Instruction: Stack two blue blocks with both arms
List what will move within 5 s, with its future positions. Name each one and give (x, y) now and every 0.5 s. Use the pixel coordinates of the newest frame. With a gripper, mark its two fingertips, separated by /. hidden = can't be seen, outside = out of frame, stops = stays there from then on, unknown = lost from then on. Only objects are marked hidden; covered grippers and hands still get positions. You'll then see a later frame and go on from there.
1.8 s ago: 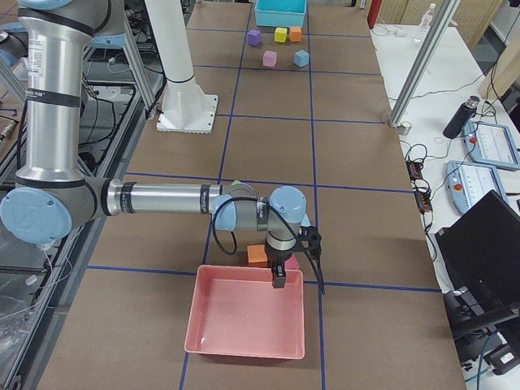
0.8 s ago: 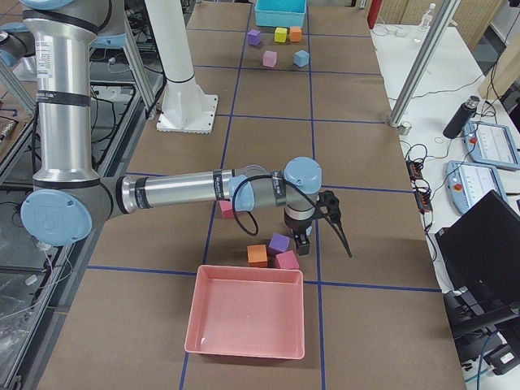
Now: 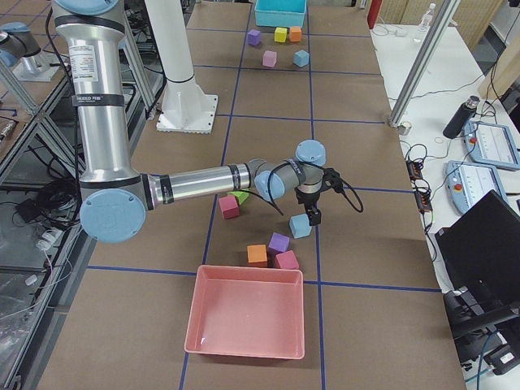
light blue block: (300, 226) (300, 226) (300, 226) (300, 225) (303, 197) (307, 170) (308, 142) (289, 112) (279, 111) stops
robot's right gripper: (301, 204)/(312, 224) (303, 213)/(311, 233) (301, 211)/(309, 231) (298, 218)/(305, 237) (300, 219)/(305, 231) (314, 186)/(318, 197) (309, 138)/(309, 148) (289, 111)/(288, 119) (279, 109)/(278, 116) (279, 107)/(279, 117) (286, 93)/(287, 106)

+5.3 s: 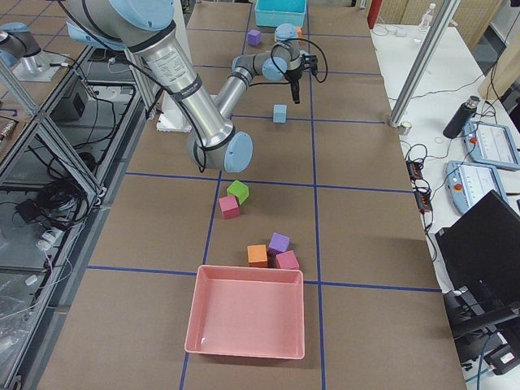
robot's left gripper: outside outside outside (314, 8)/(305, 13) (311, 32)/(300, 36) (311, 43)/(300, 48) (306, 50)/(296, 54) (306, 52)/(296, 56) (306, 54)/(296, 59) stops
robot's right gripper: (297, 90)/(298, 104) (322, 123)/(326, 139) (325, 178)/(331, 199) (294, 240)/(299, 267) (269, 261)/(273, 291) stops

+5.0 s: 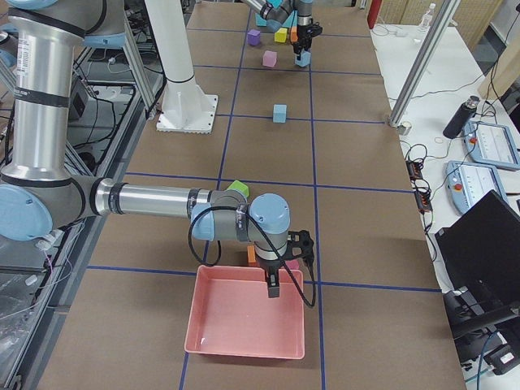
light blue block: (302, 58) (306, 67) (298, 78) (288, 90) (283, 97) (282, 99) stops
robot's left gripper: (305, 57)/(299, 60) (308, 65)/(304, 69) (295, 79)/(294, 84) (282, 90)/(282, 96) (282, 98)/(282, 105) (281, 100)/(281, 106) (281, 99)/(281, 107) (279, 96)/(280, 107) (280, 84)/(278, 93) (295, 53)/(290, 61) (306, 22)/(298, 29)

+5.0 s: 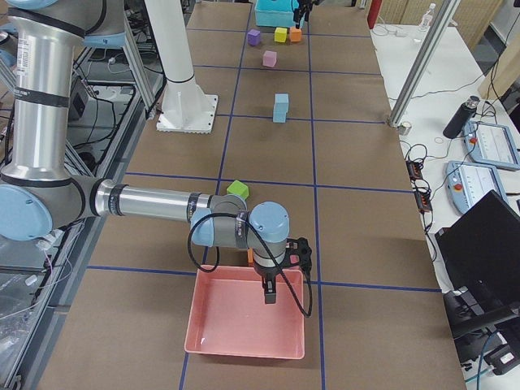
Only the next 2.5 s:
robot's left gripper: (306, 23)/(298, 30) outside outside stops

